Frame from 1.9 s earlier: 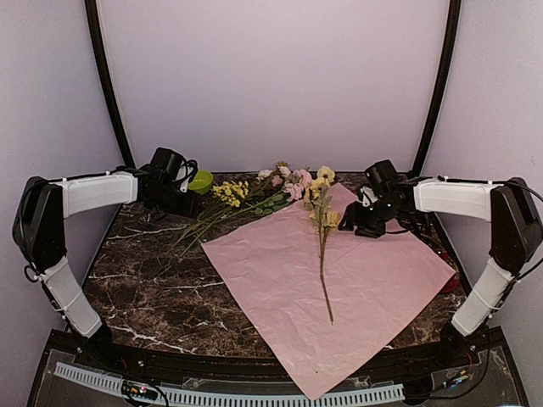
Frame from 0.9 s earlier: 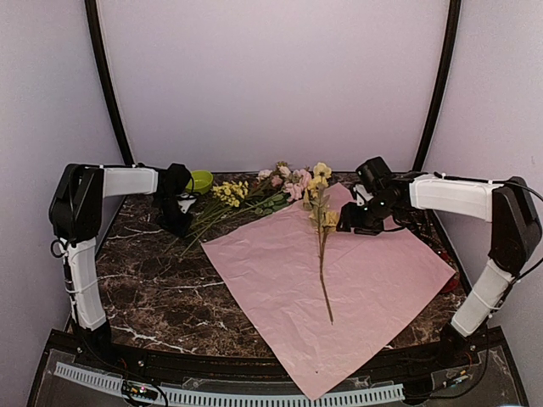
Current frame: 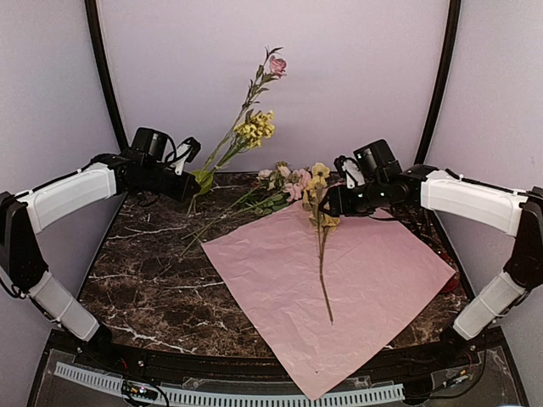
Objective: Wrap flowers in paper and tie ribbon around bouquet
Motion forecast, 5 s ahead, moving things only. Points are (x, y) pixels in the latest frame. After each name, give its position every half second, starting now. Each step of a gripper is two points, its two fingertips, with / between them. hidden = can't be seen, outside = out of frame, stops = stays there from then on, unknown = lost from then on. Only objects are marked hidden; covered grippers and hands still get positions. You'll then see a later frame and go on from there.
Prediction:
single pink rose stem: (242, 119) (253, 136) (244, 137) (238, 143) (264, 139) (313, 128) (334, 186) (343, 241) (344, 248) stops
bunch of small yellow flowers: (238, 148) (238, 165) (233, 166) (220, 172) (214, 184) (212, 202) (212, 206) (212, 206) (215, 192) (224, 153) (239, 129)
robot's left gripper: (198, 189)/(199, 189) (205, 205)/(205, 205) (206, 208)/(206, 208) (199, 210)/(199, 210) (176, 220)/(194, 225) (175, 214)/(194, 217) (181, 217)/(199, 220) (189, 225)/(200, 227) (192, 224)/(193, 224) (189, 191)/(190, 191) (239, 178)/(240, 179)
robot's right gripper: (320, 208)/(338, 208) (242, 159)/(252, 162) (223, 147)/(231, 153) (222, 153)/(222, 153) (216, 169)/(216, 169) (288, 134)/(289, 134) (335, 221)/(335, 221) (335, 237)/(345, 238) (341, 225)/(353, 226) (335, 198)/(348, 198) (275, 178)/(281, 174)

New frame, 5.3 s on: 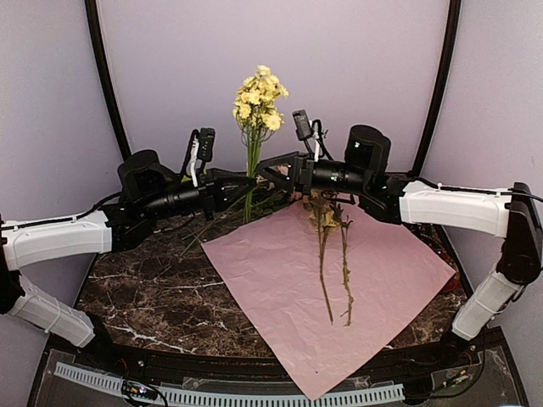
bunch of small yellow flowers: (256, 131) (263, 133) (275, 145) (302, 181) (316, 237) (317, 248) stops
pale cream-pink flower stem: (243, 200) (243, 200) (243, 200) (243, 200) (243, 200) (243, 200) (243, 200) (238, 196) (231, 184) (265, 134) (288, 164)
robot's left gripper: (256, 183)/(256, 183) (260, 183)/(260, 184) (263, 192)/(265, 196) (239, 228)/(254, 231) (218, 242)/(234, 244) (197, 204)/(209, 203) (218, 208)/(226, 209) (221, 216)/(222, 216) (210, 195)/(210, 195) (245, 175)/(246, 175) (269, 194)/(269, 195)
robot's right gripper: (255, 169)/(259, 166) (256, 177)/(256, 171) (258, 171)/(258, 171) (309, 200)/(310, 200) (319, 257)/(320, 257) (329, 246)/(347, 248) (331, 241)/(347, 243) (329, 242)/(346, 243) (331, 231)/(348, 232) (298, 180)/(308, 177) (265, 174)/(266, 173)

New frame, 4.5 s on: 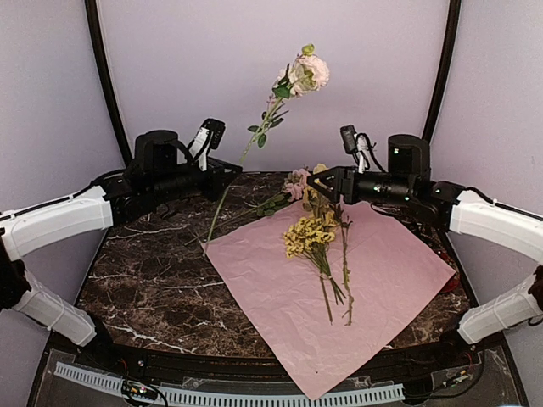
pale cream-pink flower stem: (263, 131) (287, 161) (310, 192) (334, 222) (338, 239) (349, 249) stops
leafy pink peony stem: (263, 205) (263, 205) (263, 205) (263, 205) (263, 205) (263, 205) (261, 204) (246, 184) (231, 115) (267, 120) (304, 125)
robot's left gripper: (238, 169)/(239, 169) (268, 194)/(269, 195) (266, 201)/(274, 213) (242, 242)/(255, 248) (226, 241)/(239, 245) (216, 207)/(232, 213) (231, 220)/(233, 221) (221, 210)/(221, 210) (206, 159)/(207, 159) (257, 181)/(257, 181) (266, 189)/(268, 191)
robot's right gripper: (307, 181)/(319, 180) (265, 177)/(268, 174) (278, 170)/(278, 170) (333, 226)/(333, 227) (333, 240)/(345, 242) (340, 230)/(354, 232) (342, 236)/(355, 238) (341, 234)/(355, 235) (331, 210)/(345, 210) (260, 173)/(268, 168) (261, 169)/(261, 169)

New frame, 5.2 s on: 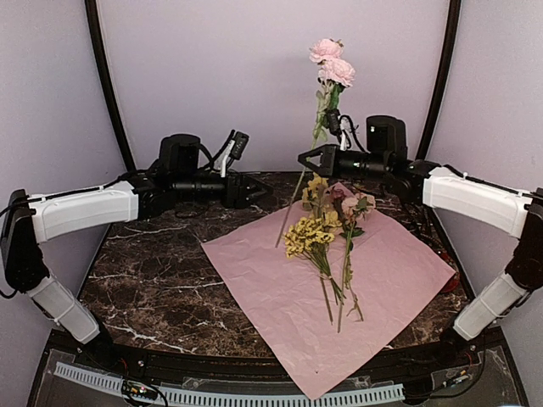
pink wrapping paper: (327, 280) (327, 280) (327, 280) (327, 280) (324, 279) (304, 274) (275, 269) stops
single pink rose stem: (347, 248) (347, 248) (347, 248) (347, 248) (343, 247) (322, 243) (291, 236) stops
bunch of small yellow flowers: (314, 250) (314, 250) (314, 250) (314, 250) (310, 250) (289, 246) (259, 241) stops
pale cream-pink flower stem: (349, 249) (349, 249) (349, 249) (349, 248) (345, 247) (324, 242) (293, 236) stops
leafy pink peony stem: (318, 127) (348, 190) (338, 224) (334, 233) (329, 233) (306, 229) (275, 223) stops
long yellow poppy stem: (322, 231) (322, 231) (320, 231) (319, 231) (316, 231) (294, 228) (264, 223) (259, 223) stops
robot's left gripper: (261, 187)/(271, 191) (205, 236)/(224, 236) (198, 254)/(218, 254) (211, 249)/(228, 247) (223, 250)/(223, 250) (199, 239)/(199, 239) (170, 240)/(170, 240) (161, 248)/(172, 245) (146, 222)/(162, 220) (169, 256)/(184, 258) (213, 256)/(225, 265)
robot's right gripper: (299, 159)/(300, 159) (343, 217)/(343, 217) (339, 240)/(351, 242) (346, 237)/(366, 240) (337, 246)/(356, 248) (304, 235)/(321, 235) (281, 236)/(298, 235) (317, 234)/(336, 233) (311, 256)/(330, 247) (297, 263)/(316, 252) (296, 255)/(315, 245)

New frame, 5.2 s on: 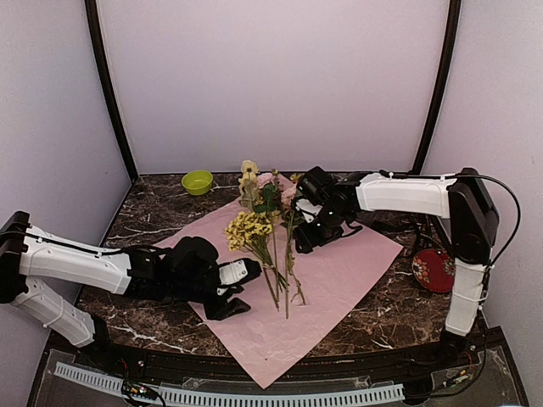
pink wrapping paper: (274, 270) (274, 270) (274, 270) (274, 267) (276, 263) (277, 263) (277, 262) (276, 261) (275, 259) stops
robot's left gripper: (242, 290)/(249, 307) (233, 335)/(225, 355) (225, 323)/(216, 340) (229, 330)/(228, 332) (236, 323)/(236, 323) (234, 326)/(234, 326) (233, 325)/(232, 325) (232, 324)/(232, 324) (232, 318)/(231, 327) (228, 302)/(229, 323) (229, 299)/(235, 316)
robot's right gripper: (297, 251)/(316, 242) (298, 263)/(316, 255) (298, 272)/(316, 264) (297, 273)/(314, 265) (291, 280)/(303, 276) (274, 287)/(285, 284) (293, 295)/(303, 283) (301, 349)/(303, 327) (298, 319)/(298, 319) (294, 292)/(294, 292) (300, 287)/(300, 287)

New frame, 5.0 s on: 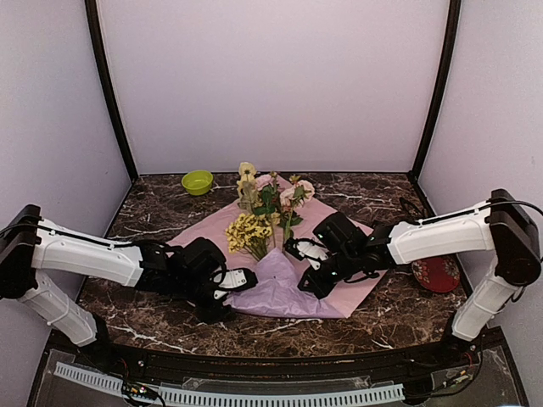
robot's left gripper: (229, 299)/(235, 317) (232, 305)/(234, 311) (226, 303)/(233, 316) (235, 297)/(235, 297) (230, 295)/(232, 298) (229, 282)/(235, 293) (239, 299)/(243, 308) (240, 302)/(245, 310) (239, 302)/(244, 308) (227, 308)/(232, 313) (204, 315)/(208, 317)
robot's right gripper: (300, 287)/(300, 287) (301, 281)/(302, 281) (300, 281)/(300, 281) (301, 282)/(301, 282) (299, 281)/(299, 281) (297, 278)/(297, 278) (298, 277)/(298, 277) (288, 263)/(296, 255) (302, 307)/(302, 306) (330, 308)/(330, 308) (331, 308)/(331, 308)

